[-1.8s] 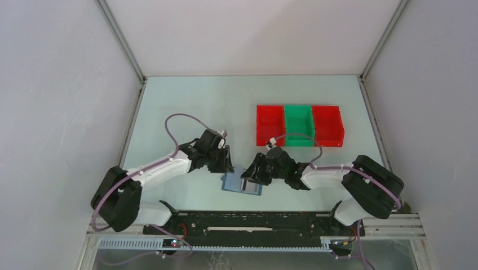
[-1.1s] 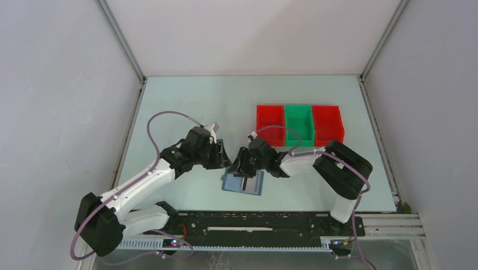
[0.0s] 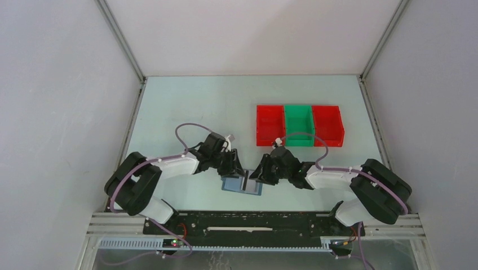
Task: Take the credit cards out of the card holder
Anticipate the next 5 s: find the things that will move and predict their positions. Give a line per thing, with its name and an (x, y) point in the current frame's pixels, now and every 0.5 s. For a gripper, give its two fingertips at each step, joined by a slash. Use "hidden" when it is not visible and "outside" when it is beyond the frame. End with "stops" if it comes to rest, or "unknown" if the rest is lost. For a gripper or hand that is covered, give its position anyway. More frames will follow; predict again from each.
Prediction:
blue card holder: (242, 181) (242, 181) (242, 181) (239, 180) (232, 179) stops
silver card with black stripe: (249, 181) (249, 181) (247, 180) (242, 178) (237, 177) (237, 178) (238, 178) (235, 177) (234, 171) (239, 163) (242, 161)
robot's left gripper: (240, 176)/(245, 175) (240, 177)/(245, 176) (243, 178)/(243, 178) (239, 176)/(239, 176) (231, 175)/(231, 175) (233, 175)/(234, 175) (235, 175)/(235, 175) (230, 174)/(230, 174) (231, 167)/(231, 167) (238, 160)/(238, 160) (239, 157)/(239, 157)
robot's right gripper: (250, 177)/(256, 180) (249, 177)/(255, 180) (246, 177)/(251, 180) (245, 177)/(251, 180) (247, 179)/(252, 182) (245, 178)/(250, 180) (241, 180)/(246, 182) (239, 179)/(244, 181) (240, 171)/(249, 175) (243, 164)/(247, 167) (243, 162)/(243, 162)

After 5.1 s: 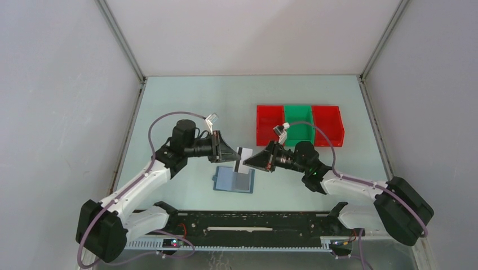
silver card with black stripe: (243, 160) hidden hidden (273, 125) (273, 127) (271, 129) stops
robot's left gripper: (239, 157)/(241, 157) (224, 146)/(233, 144) (214, 148)/(225, 146) (209, 150)/(221, 148) (206, 156)/(218, 154) (207, 157)/(219, 156) (218, 166)/(230, 165) (225, 174)/(235, 172) (227, 176)/(237, 174) (217, 178)/(228, 175) (217, 179)/(228, 176)
robot's right gripper: (244, 162)/(244, 162) (272, 147)/(272, 147) (297, 124)/(297, 124) (279, 113)/(279, 113) (275, 125)/(275, 125) (269, 124)/(272, 123) (272, 137)/(277, 138) (254, 170)/(258, 171) (244, 178)/(248, 179) stops

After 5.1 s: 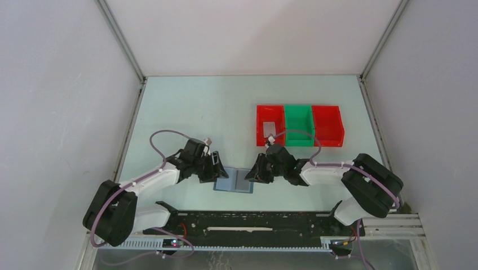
robot's left gripper: (217, 179)/(227, 176) (217, 180)/(227, 176) (218, 180)/(228, 177) (224, 170)/(234, 168) (222, 177)/(232, 175) (225, 176)/(234, 173) (220, 168)/(230, 165) (220, 173)/(231, 171) stops

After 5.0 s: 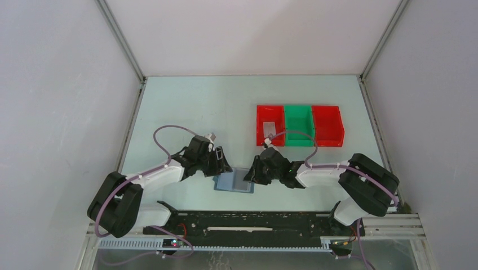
robot's left gripper: (222, 173)/(231, 170) (222, 173)/(231, 170) (212, 164)/(223, 161) (209, 160)/(220, 157) (220, 171)/(230, 167) (220, 175)/(230, 171) (225, 173)/(234, 170) (222, 174)/(231, 171) (212, 163)/(222, 159) stops
robot's right gripper: (244, 179)/(249, 180) (239, 178)/(243, 179) (232, 177)/(236, 178) (227, 172)/(231, 173) (246, 178)/(251, 180) (244, 179)/(248, 181) (239, 178)/(244, 179) (237, 178)/(241, 179) (224, 173)/(228, 174) stops

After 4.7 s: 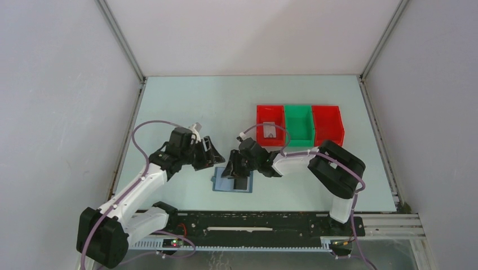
black card: (241, 180) (241, 180) (241, 180) (241, 180) (241, 180) (237, 179) (235, 179) (226, 176) (228, 173) hidden hidden
robot's left gripper: (214, 164)/(224, 160) (215, 164)/(225, 159) (227, 174)/(236, 170) (233, 177)/(242, 173) (231, 176)/(239, 173) (232, 178)/(236, 175) (231, 177)/(231, 177) (222, 173)/(222, 173) (222, 171)/(222, 171) (226, 167)/(226, 167) (218, 166)/(226, 163)
robot's right gripper: (222, 176)/(228, 177) (221, 173)/(228, 174) (240, 173)/(246, 175) (244, 177)/(250, 179) (242, 177)/(247, 179) (239, 177)/(244, 179) (238, 177)/(242, 179) (237, 176)/(241, 179) (233, 173)/(240, 177) (232, 173)/(233, 174) (243, 164)/(243, 164)

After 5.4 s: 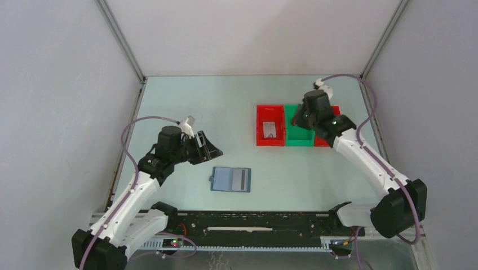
robot's left gripper: (212, 155)/(222, 152) (212, 156)/(221, 154) (212, 157)/(221, 154) (213, 158)/(222, 155) (218, 165)/(226, 162) (216, 176)/(225, 172) (218, 175)/(226, 171) (215, 168)/(223, 165) (217, 175)/(225, 171) stops
robot's right gripper: (297, 119)/(297, 119) (332, 126)/(332, 126) (328, 128)/(330, 128) (325, 113)/(334, 114) (255, 166)/(261, 167) (240, 174)/(246, 176) stops

